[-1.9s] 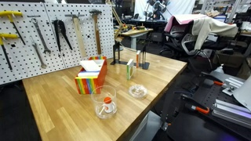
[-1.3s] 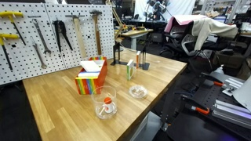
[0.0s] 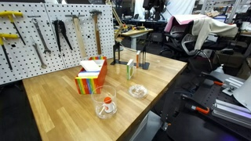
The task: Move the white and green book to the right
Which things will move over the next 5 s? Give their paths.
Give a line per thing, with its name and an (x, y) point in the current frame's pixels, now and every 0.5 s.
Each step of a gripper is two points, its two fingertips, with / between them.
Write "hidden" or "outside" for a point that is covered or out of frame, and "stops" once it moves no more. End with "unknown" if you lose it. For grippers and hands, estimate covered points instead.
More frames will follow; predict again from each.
gripper: (156, 20)/(147, 19) (152, 28)/(143, 28) (152, 30)/(142, 30) (149, 44)/(135, 44) (146, 50)/(132, 51) (146, 50)/(132, 51) (144, 55)/(129, 55) (139, 59)/(124, 58) (139, 65)/(125, 64) (137, 68)/(126, 67) (131, 70)/(128, 70)

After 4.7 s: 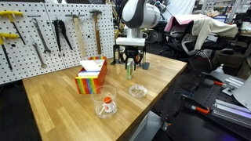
white and green book: (130, 69) (129, 68) (128, 62) (127, 54) (124, 49) (126, 46) (125, 50) (123, 54) (123, 57) stops
gripper: (135, 69)/(126, 69) (130, 70)/(128, 70) (129, 64)/(127, 64) (128, 54)/(126, 54) (125, 50)/(123, 50) (126, 48)/(124, 48) (128, 51)/(126, 51) (125, 57)/(123, 57) stops

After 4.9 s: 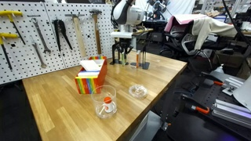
white and green book: (124, 58) (124, 58) (124, 58) (124, 58) (125, 58) (127, 58) (129, 59) stops
gripper: (125, 58)/(124, 58) (125, 58)/(123, 58) (125, 58)/(123, 58) (125, 58)/(124, 58) (126, 59)/(125, 58) (128, 59)/(126, 58) (134, 62)/(128, 62) (136, 61)/(125, 60) (135, 60)/(124, 59) (132, 57)/(121, 56) (132, 58)/(121, 56)

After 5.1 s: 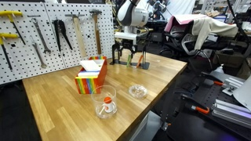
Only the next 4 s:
gripper: (132, 58)/(121, 56) (128, 59)/(123, 58) (126, 59)/(125, 59) (127, 59)/(125, 59) (127, 59)/(125, 59) (131, 59)/(122, 58) (132, 59)/(121, 57) (130, 55)/(119, 53) (130, 48)/(118, 45)

